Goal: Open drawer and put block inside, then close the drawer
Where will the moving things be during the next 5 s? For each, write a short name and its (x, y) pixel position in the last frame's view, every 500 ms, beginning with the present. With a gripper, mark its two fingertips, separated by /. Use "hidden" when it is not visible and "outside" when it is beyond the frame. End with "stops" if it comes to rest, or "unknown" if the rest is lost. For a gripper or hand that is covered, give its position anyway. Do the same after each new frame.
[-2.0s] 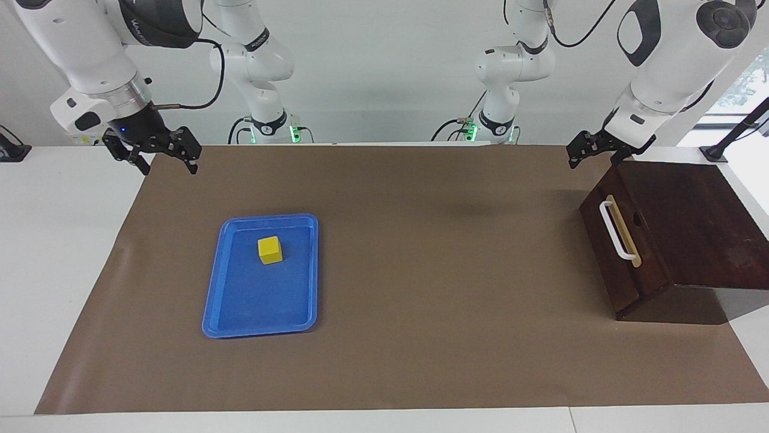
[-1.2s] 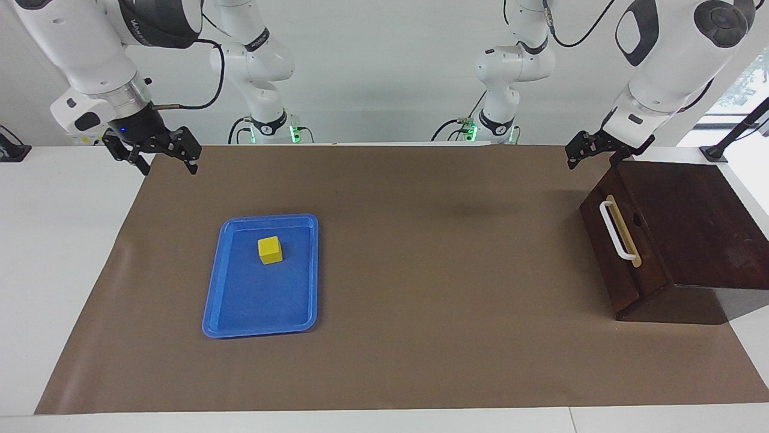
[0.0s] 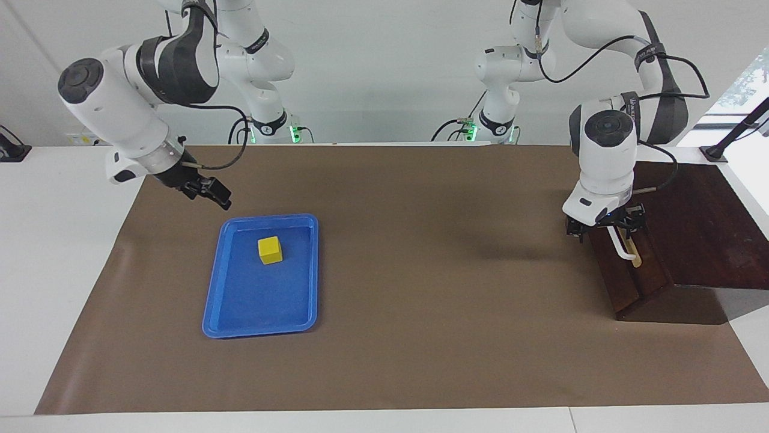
yellow block: (270, 250) (270, 250) (270, 250) (270, 250) (270, 250) (270, 250) (270, 250) (270, 250) (273, 248) (280, 250) (351, 241)
wooden drawer with white handle: (664, 233) (664, 233) (662, 233) (629, 233) (605, 235) stops
robot's left gripper: (584, 239)/(626, 235) (586, 244)/(628, 241) (579, 247)/(619, 242) (539, 255)/(576, 246) (515, 252)/(550, 241) (535, 235)/(569, 216) (517, 234)/(542, 210) (520, 235)/(540, 208) (521, 239)/(529, 208) (536, 247)/(534, 214) (549, 250)/(539, 217)
robot's right gripper: (195, 196)/(227, 206) (240, 223)/(256, 242) (247, 240)/(255, 263) (252, 237)/(258, 262) (258, 233)/(263, 260) (261, 234)/(267, 260) (261, 236)/(267, 261) (261, 237)/(266, 262) (267, 243)/(270, 258) (271, 244)/(273, 262) (357, 233)/(360, 252)

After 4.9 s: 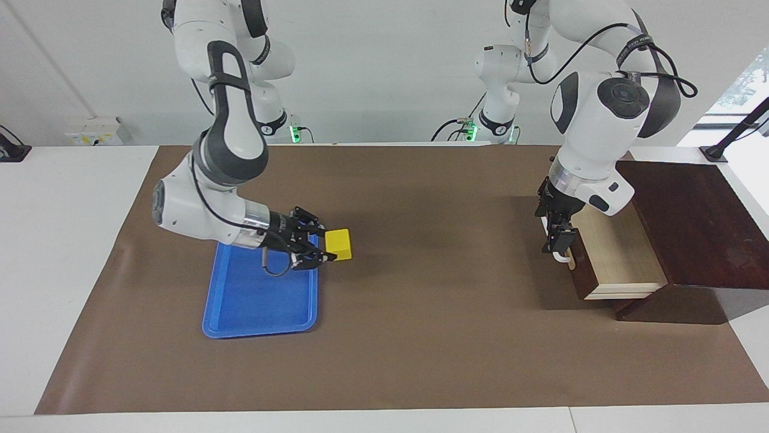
yellow block: (338, 244) (392, 230) (425, 223) (424, 223) (424, 220) (446, 220) (503, 213) (613, 194) (600, 200) (594, 214) (590, 218)
robot's left gripper: (548, 250)/(540, 217) (505, 246)/(492, 214) (452, 245)/(441, 214) (435, 239)/(426, 208) (432, 237)/(426, 219) (438, 238)/(431, 221) (505, 227)/(494, 209) (630, 208)/(618, 189) (605, 213)/(596, 196) (601, 225)/(590, 206) (588, 229)/(570, 199)
robot's right gripper: (335, 237)/(338, 256) (406, 220)/(411, 239) (416, 217)/(421, 235) (417, 216)/(422, 234) (417, 215)/(422, 233) (416, 216)/(421, 236) (385, 221)/(390, 254) (285, 219)/(309, 239) (204, 224)/(245, 225) (166, 200)/(211, 200) (147, 165)/(193, 165)

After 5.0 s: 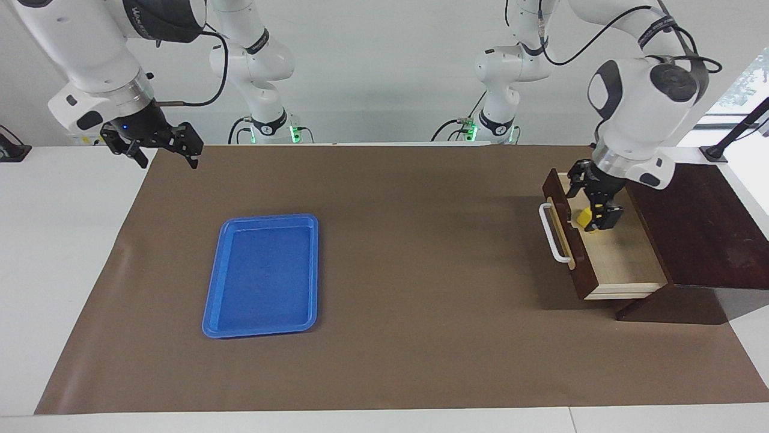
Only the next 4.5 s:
wooden drawer with white handle: (604, 235) (609, 236) (640, 235) (663, 235) stops
robot's left gripper: (587, 229)/(569, 199) (569, 246)/(553, 217) (617, 245)/(601, 216) (624, 238)/(616, 208) (601, 196)/(622, 176) (577, 167)/(614, 160) (573, 167)/(612, 164) (558, 165)/(598, 165) (561, 165)/(601, 165) (574, 166)/(613, 165)
robot's right gripper: (147, 165)/(193, 165) (158, 181)/(202, 180) (156, 172)/(200, 171) (160, 163)/(204, 163) stops

